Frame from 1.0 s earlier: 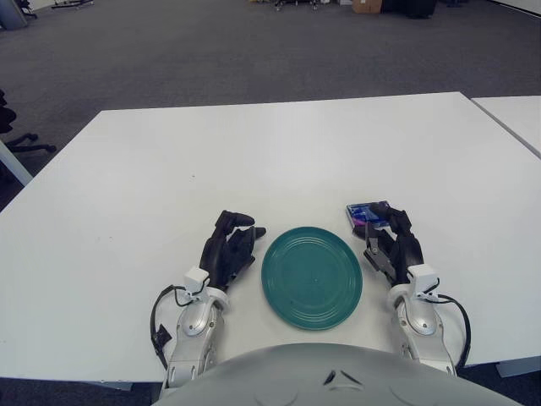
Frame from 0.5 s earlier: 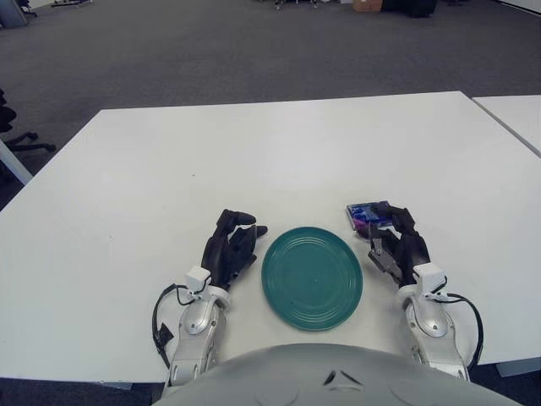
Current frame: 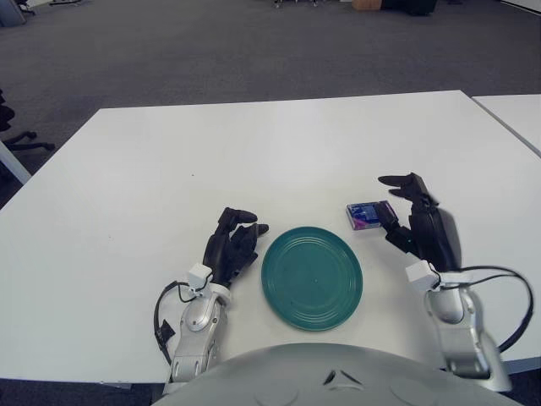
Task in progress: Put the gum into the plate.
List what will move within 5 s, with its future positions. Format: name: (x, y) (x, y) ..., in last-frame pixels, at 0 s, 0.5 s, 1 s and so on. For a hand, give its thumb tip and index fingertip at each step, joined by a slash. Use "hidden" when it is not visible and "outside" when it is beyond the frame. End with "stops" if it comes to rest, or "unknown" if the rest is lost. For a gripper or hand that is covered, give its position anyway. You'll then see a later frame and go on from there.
blue gum pack: (369, 215) (369, 215) (369, 215) (369, 215) (368, 215) (367, 215) (367, 214) (368, 209) (367, 206) (367, 205) (369, 182)
left robot hand: (256, 224)/(256, 218) (257, 224)/(257, 218) (253, 224)/(260, 216) (251, 223)/(262, 214) (252, 223)/(263, 214) (254, 224)/(265, 214) (255, 224)/(266, 214) (255, 224)/(266, 214) (253, 223)/(264, 214) stops
right robot hand: (376, 206)/(379, 179) (378, 212)/(371, 178) (371, 218)/(363, 185) (365, 226)/(355, 195) (362, 232)/(350, 201) (362, 232)/(348, 202) (361, 228)/(349, 200) (360, 222)/(352, 195) (357, 220)/(353, 192) (356, 219)/(352, 190) (361, 200)/(352, 167)

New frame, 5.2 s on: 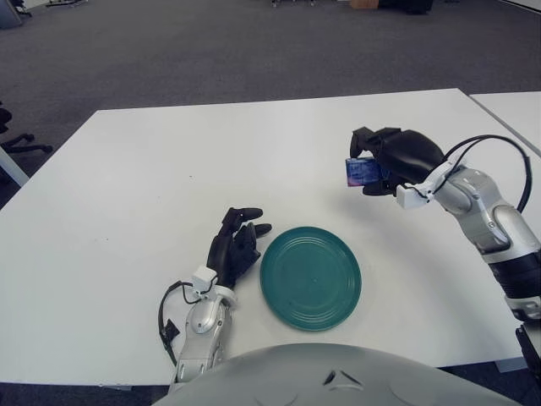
blue gum pack: (369, 171) (353, 180) (335, 230) (323, 264) stops
right robot hand: (363, 191)/(353, 156) (350, 201)/(335, 168) (330, 225)/(320, 205) (316, 249)/(309, 239) (312, 255)/(306, 247) (313, 250)/(307, 243) (325, 218)/(319, 202) (357, 195)/(354, 176) (386, 195)/(390, 181) (378, 209)/(381, 195) (367, 215)/(368, 200)

